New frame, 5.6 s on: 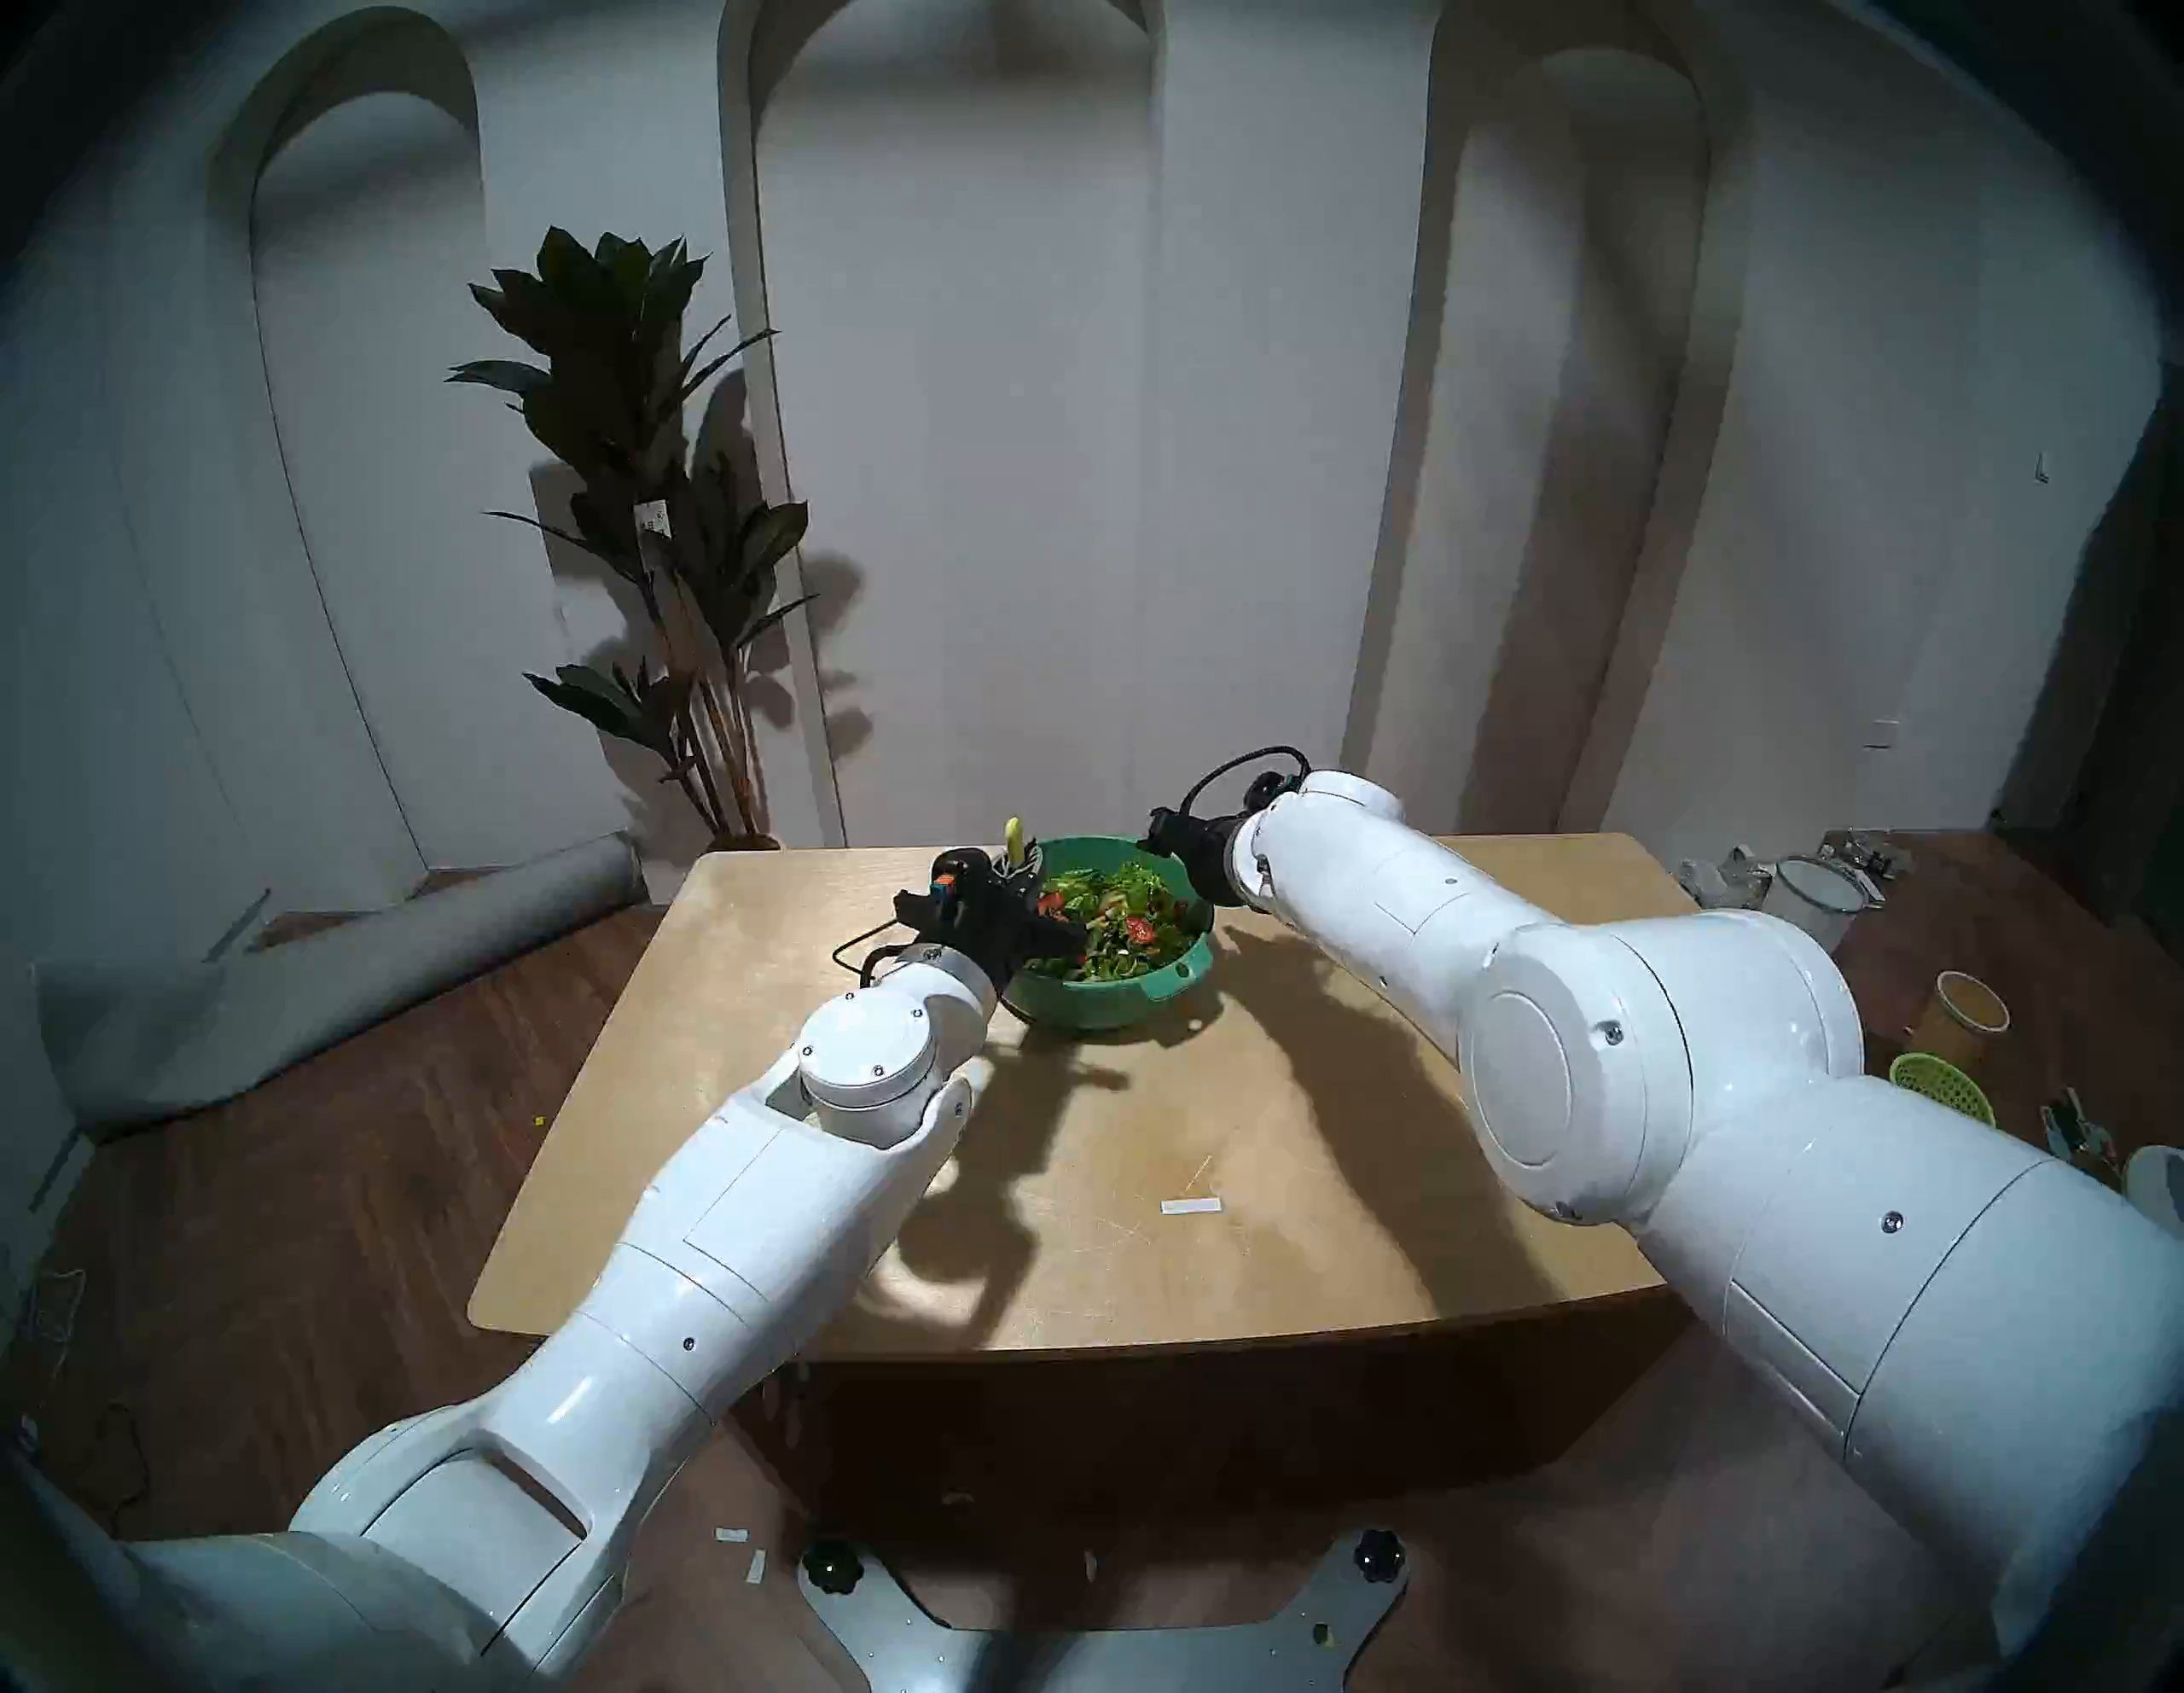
yellow-handled salad utensil: [1031, 898] [1026, 871] [1029, 857] [1037, 851] [1044, 845] [1054, 860] [993, 843] [959, 867] [961, 868] [979, 874] [1000, 897]
robot's left gripper: [1026, 848]/[1028, 849] [1014, 813]/[1017, 814] [1022, 800]/[1025, 800] [1019, 769]/[1022, 769] [1030, 766]/[1033, 765] [1042, 813]/[1045, 812] [977, 790]/[980, 789] [929, 820]/[931, 819] [934, 816]/[937, 814] [934, 810]/[936, 808] [987, 850]/[990, 849]
robot's right gripper: [1200, 877]/[1135, 842] [1257, 798]/[1192, 764] [1377, 817]/[1311, 788] [1437, 760]/[1369, 739] [1419, 761]/[1353, 753] [1401, 759]/[1337, 763] [1372, 739]/[1312, 754] [1351, 719]/[1295, 748] [1403, 705]/[1344, 734] [1470, 661]/[1403, 670] [1464, 665]/[1394, 659]

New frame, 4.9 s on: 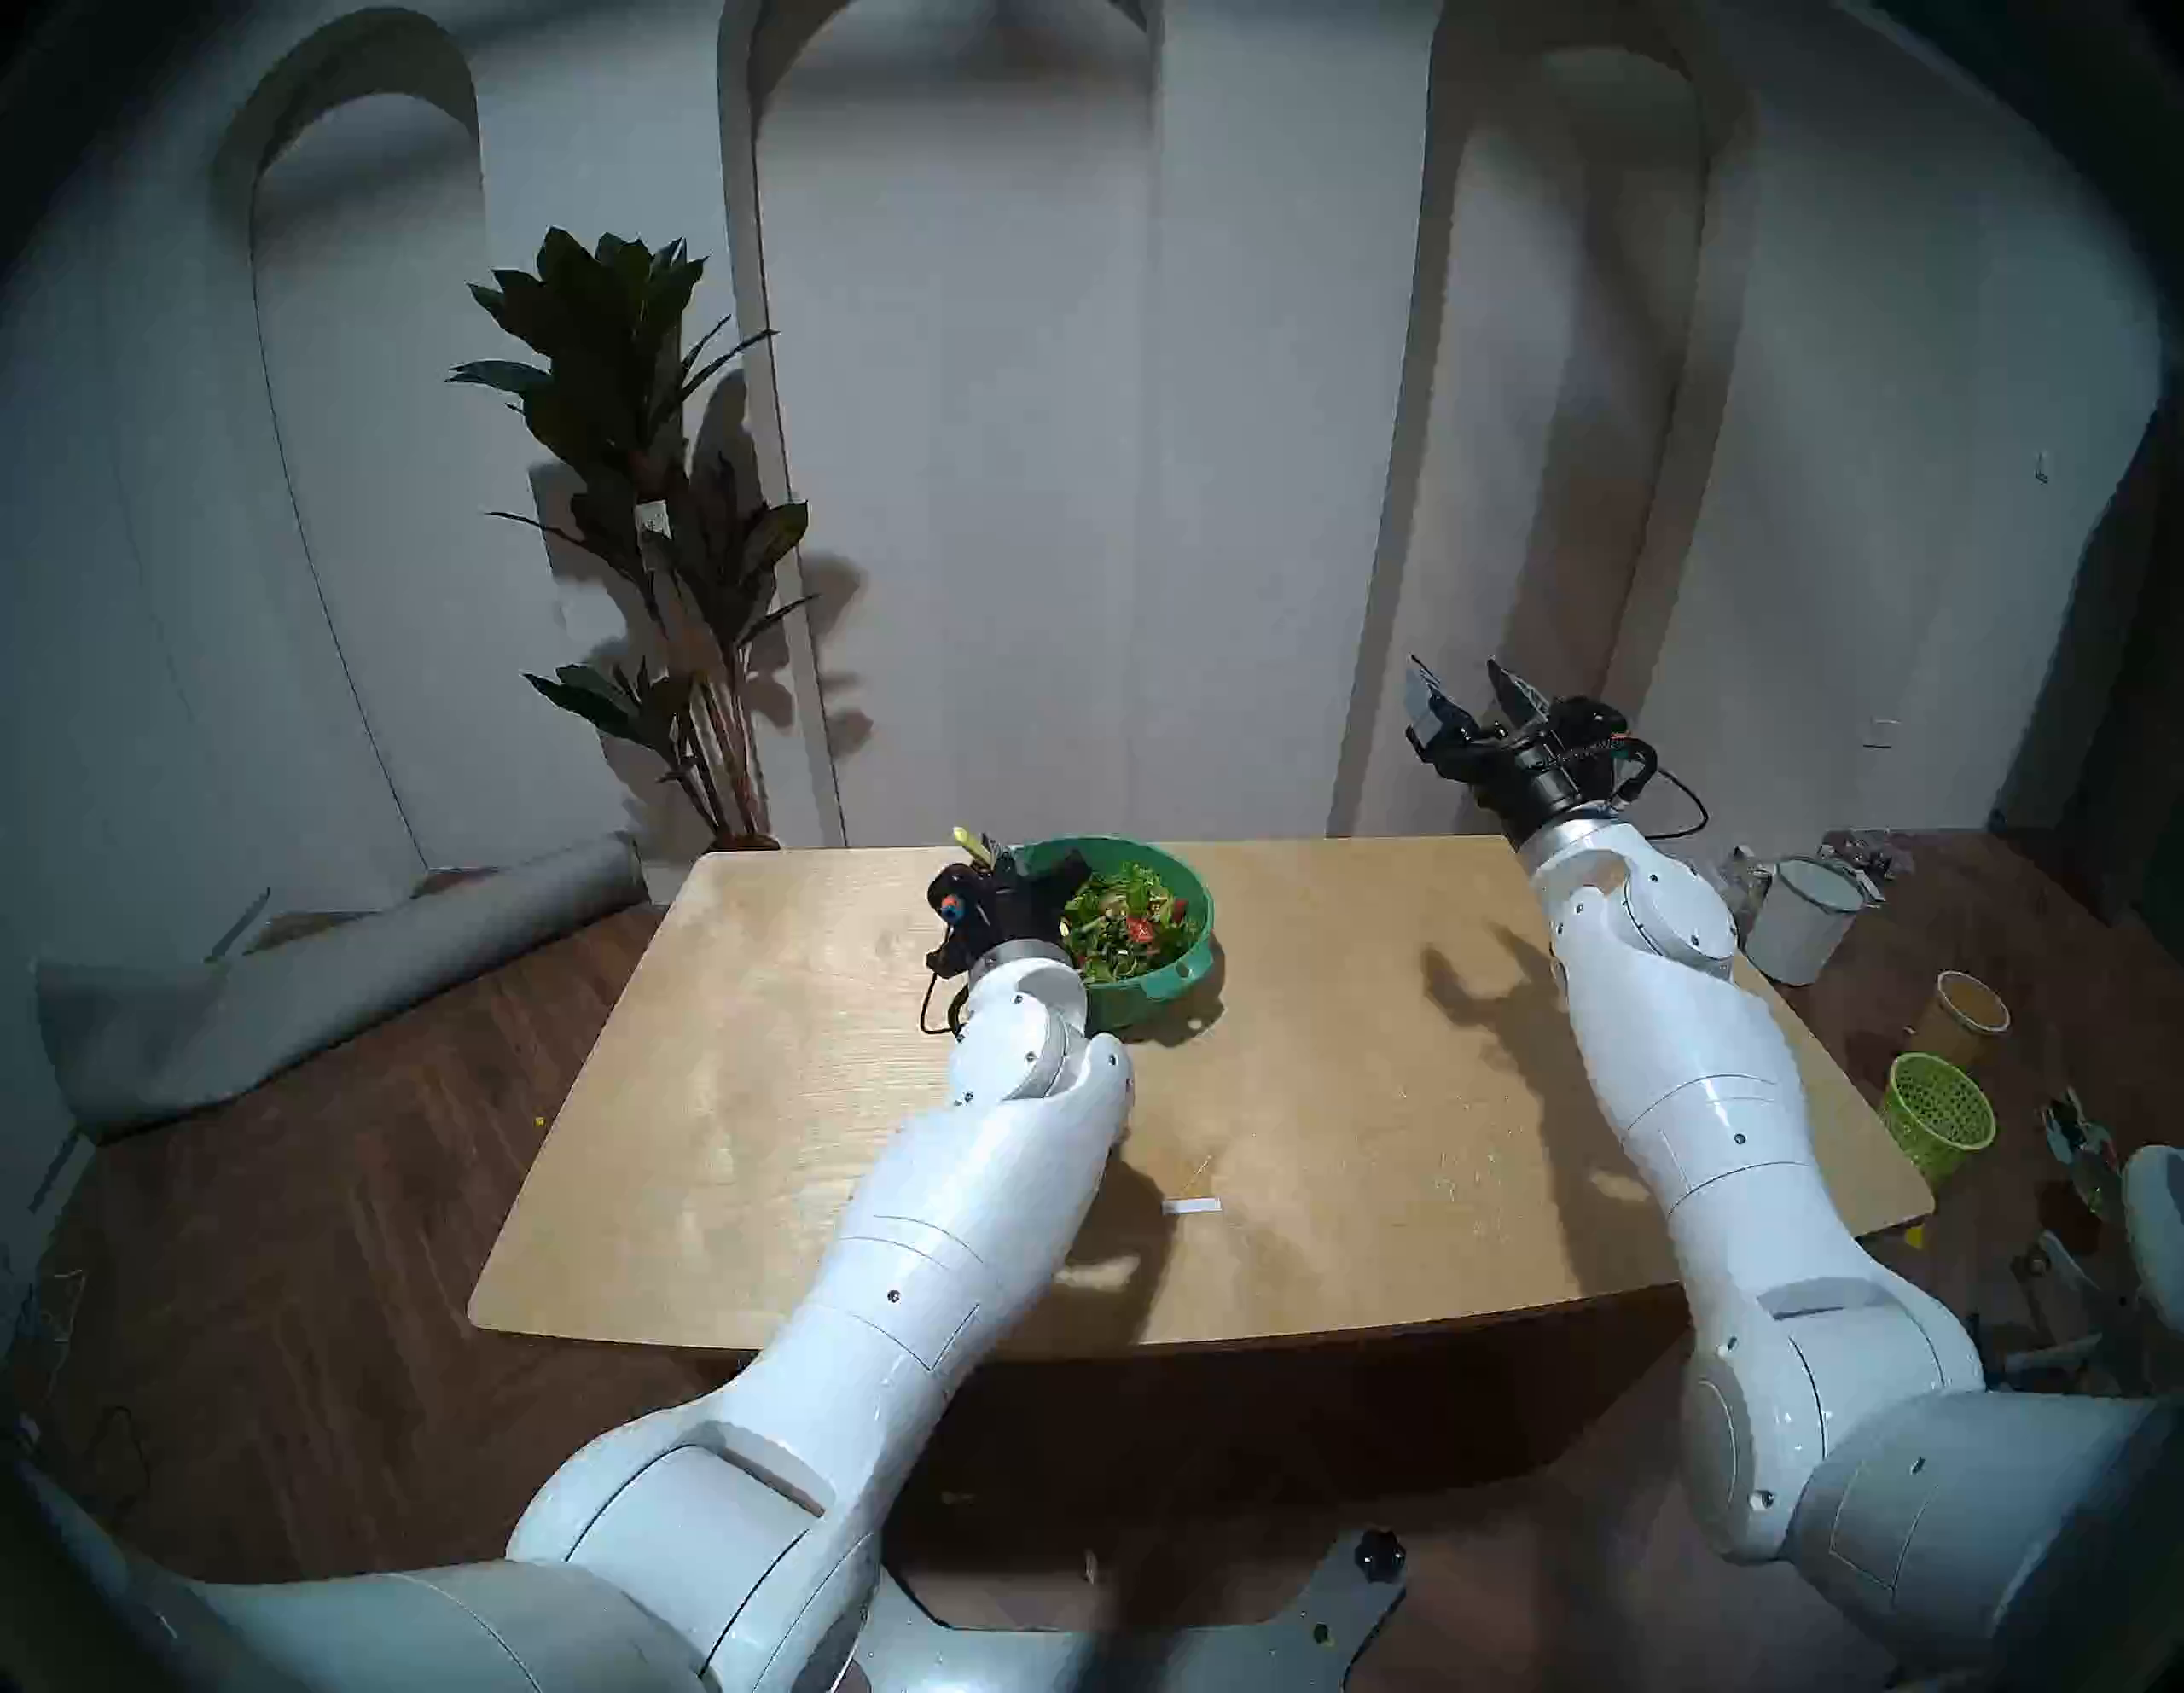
robot's left gripper: [981, 844]/[984, 842] [981, 854]/[983, 852] [978, 844]/[981, 843] [959, 842]/[961, 841] [947, 845]/[950, 844] [957, 841]/[959, 839] [957, 850]/[967, 846] [934, 854]/[955, 843] [915, 855]/[937, 844] [932, 843]/[950, 836] [967, 841]/[982, 836]
robot's right gripper: [1465, 662]/[1395, 659] [1463, 680]/[1390, 667] [1479, 697]/[1401, 676] [1492, 725]/[1410, 699] stops

